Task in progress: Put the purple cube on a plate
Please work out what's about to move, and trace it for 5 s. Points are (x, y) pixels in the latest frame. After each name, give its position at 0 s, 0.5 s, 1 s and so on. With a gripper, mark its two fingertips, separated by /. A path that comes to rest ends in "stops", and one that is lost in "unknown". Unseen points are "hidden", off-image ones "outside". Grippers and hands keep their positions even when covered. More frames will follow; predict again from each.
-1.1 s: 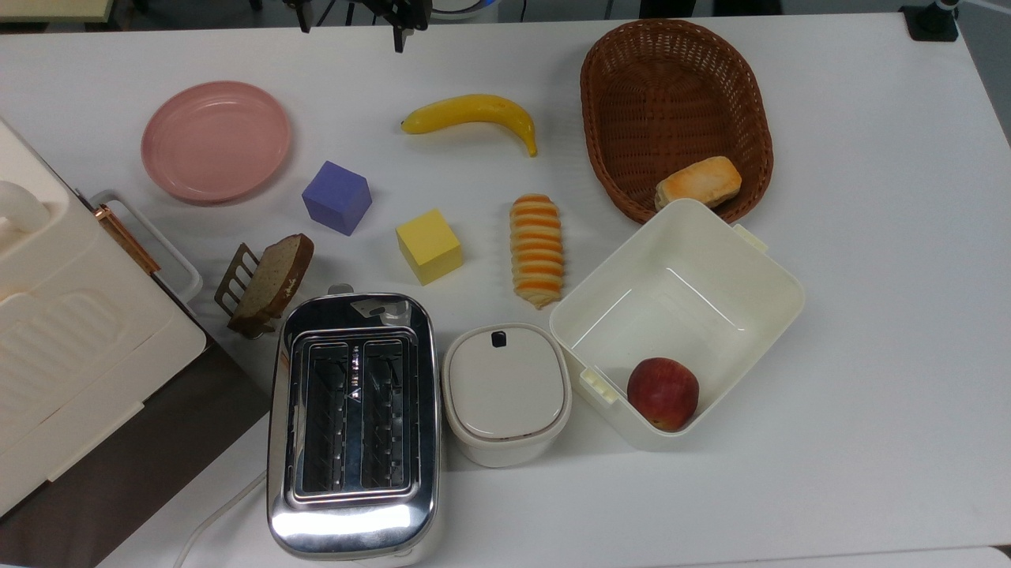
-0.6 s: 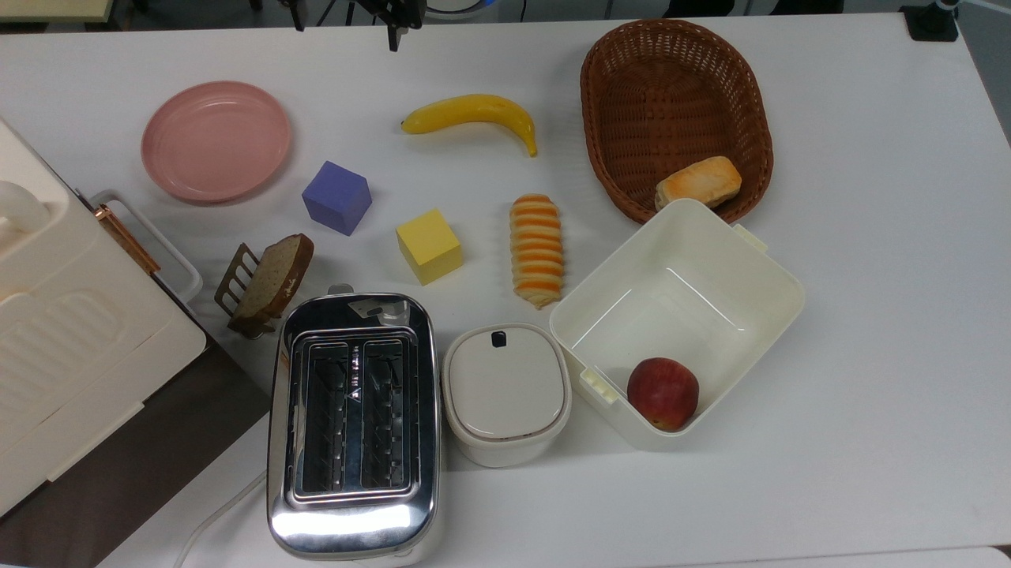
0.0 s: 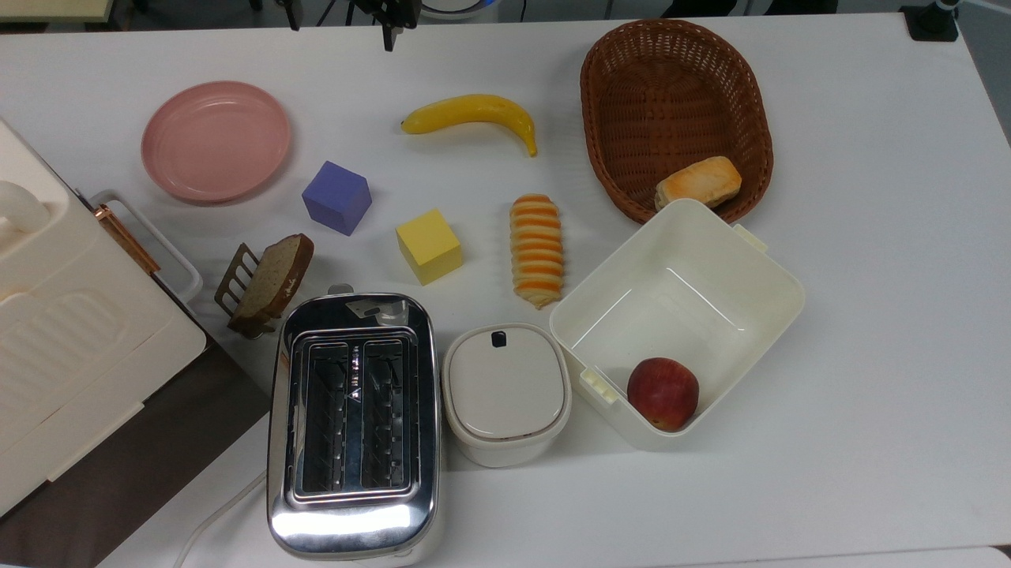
gripper: (300, 24)/(386, 43) (300, 24)/(386, 43) (300, 24)/(386, 43) (300, 24)/(386, 43) (302, 25)/(387, 44) (307, 39)/(389, 56) (290, 85)/(364, 105) (263, 117)/(330, 140) (265, 140)/(331, 164) (269, 153)/(334, 176) (285, 165)/(348, 187)

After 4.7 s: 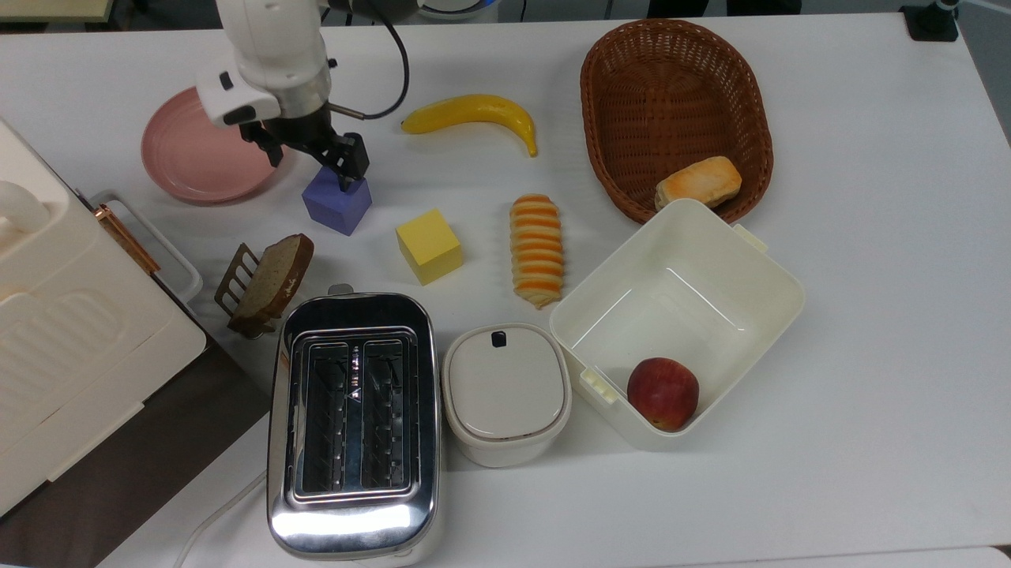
purple cube: (336, 197) (336, 197) (336, 197) (335, 198) (321, 191) (265, 154) (203, 113) (197, 113) (208, 124) (215, 131) (215, 131)
gripper: (280, 162)/(343, 184) (285, 166)/(348, 188) (292, 168)/(356, 189) (300, 181)/(363, 201) (315, 191)/(351, 202) (240, 129)/(275, 146) (181, 91)/(212, 111) (181, 97)/(212, 117) (189, 105)/(218, 124) (176, 94)/(228, 127) (182, 76)/(245, 107)

